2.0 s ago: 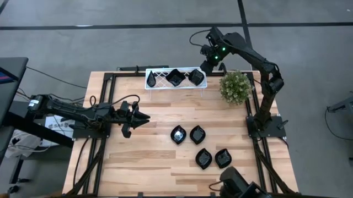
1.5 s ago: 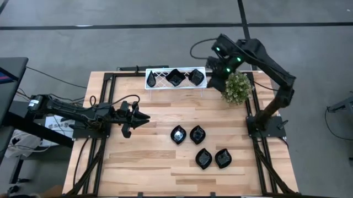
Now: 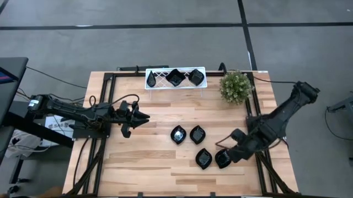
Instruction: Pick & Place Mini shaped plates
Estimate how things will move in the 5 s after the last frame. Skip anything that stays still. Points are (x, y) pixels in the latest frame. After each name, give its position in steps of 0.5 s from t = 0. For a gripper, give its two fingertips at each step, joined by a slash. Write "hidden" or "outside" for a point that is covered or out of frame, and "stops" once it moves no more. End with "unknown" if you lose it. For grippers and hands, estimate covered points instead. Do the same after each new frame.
black leaf-shaped plate: (223, 158) (223, 158) (223, 158) (223, 158) (223, 158) (224, 157) (223, 152) (218, 142) (213, 114) (208, 91) (202, 78)
robot's right gripper: (234, 153)/(235, 152) (233, 159)/(234, 159) (229, 159)/(233, 157) (227, 158)/(231, 156) (226, 159)/(229, 158) (229, 157)/(229, 157) (232, 153)/(232, 153) (225, 139)/(225, 139) (217, 112)/(217, 112) (218, 83)/(218, 83) (207, 70)/(207, 70)

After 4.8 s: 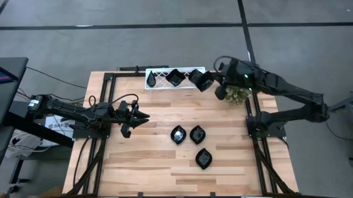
black leaf-shaped plate: (204, 81) (199, 73) (198, 73) (196, 74) stops
robot's right gripper: (211, 74)/(211, 74) (204, 66)/(204, 66) (200, 65)/(200, 65) (200, 69)/(200, 69) (200, 72)/(200, 72) (199, 73)/(199, 73) (199, 73)/(199, 72) (199, 70)/(200, 69) (202, 87)/(203, 86) (207, 119)/(208, 117) (209, 130)/(209, 128)

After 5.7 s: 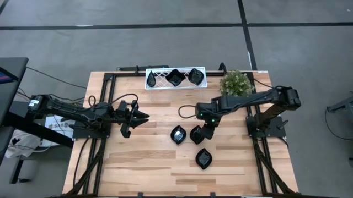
robot's left gripper: (149, 117)/(148, 120) (141, 114)/(140, 117) (140, 119)/(138, 122) stops
robot's right gripper: (205, 133)/(205, 131) (202, 134)/(202, 133) (199, 133)/(199, 131) (197, 131)/(200, 128) (198, 130)/(200, 127) (199, 133)/(202, 129) (198, 130)/(202, 127) (198, 132)/(201, 128) stops

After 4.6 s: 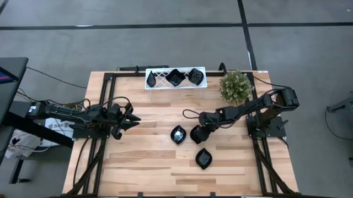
black leaf-shaped plate: (198, 134) (198, 136) (198, 121) (197, 107) (196, 93) (194, 85) (197, 78) stops
robot's left gripper: (140, 120)/(139, 123) (140, 120)/(139, 123) (140, 120)/(139, 123) (140, 120)/(139, 123) (140, 120)/(138, 123) (139, 122)/(137, 126) (133, 122)/(130, 126) stops
robot's right gripper: (199, 134)/(200, 132) (200, 134)/(200, 134) (200, 128)/(200, 128) (200, 108)/(200, 108) (201, 88)/(201, 88) (198, 80)/(198, 80) (201, 74)/(201, 74) (206, 75)/(206, 75) (199, 74)/(199, 74) stops

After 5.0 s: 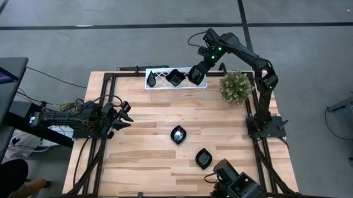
robot's right gripper: (199, 71)/(199, 71) (198, 70)/(198, 70) (198, 70)/(199, 69) (200, 69)/(201, 68) (206, 85)/(207, 84) (208, 113)/(208, 112) (215, 140)/(215, 138) (211, 151)/(211, 149) (207, 156)/(208, 154) stops

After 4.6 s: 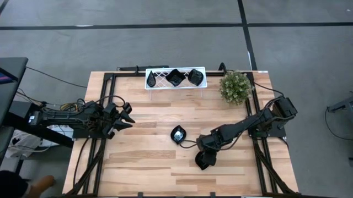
black leaf-shaped plate: (203, 160) (203, 159) (204, 159) (206, 158) (204, 157) (202, 139) (199, 118) (196, 96) (194, 81) (197, 75) (196, 76)
robot's right gripper: (207, 157)/(208, 153) (205, 158)/(206, 153) (206, 157)/(207, 154) (206, 155)/(206, 155) (206, 153)/(206, 153) (201, 138)/(201, 138) (200, 112)/(200, 112) (200, 91)/(200, 91) (199, 76)/(199, 76) (203, 71)/(203, 71) (202, 71)/(202, 71)

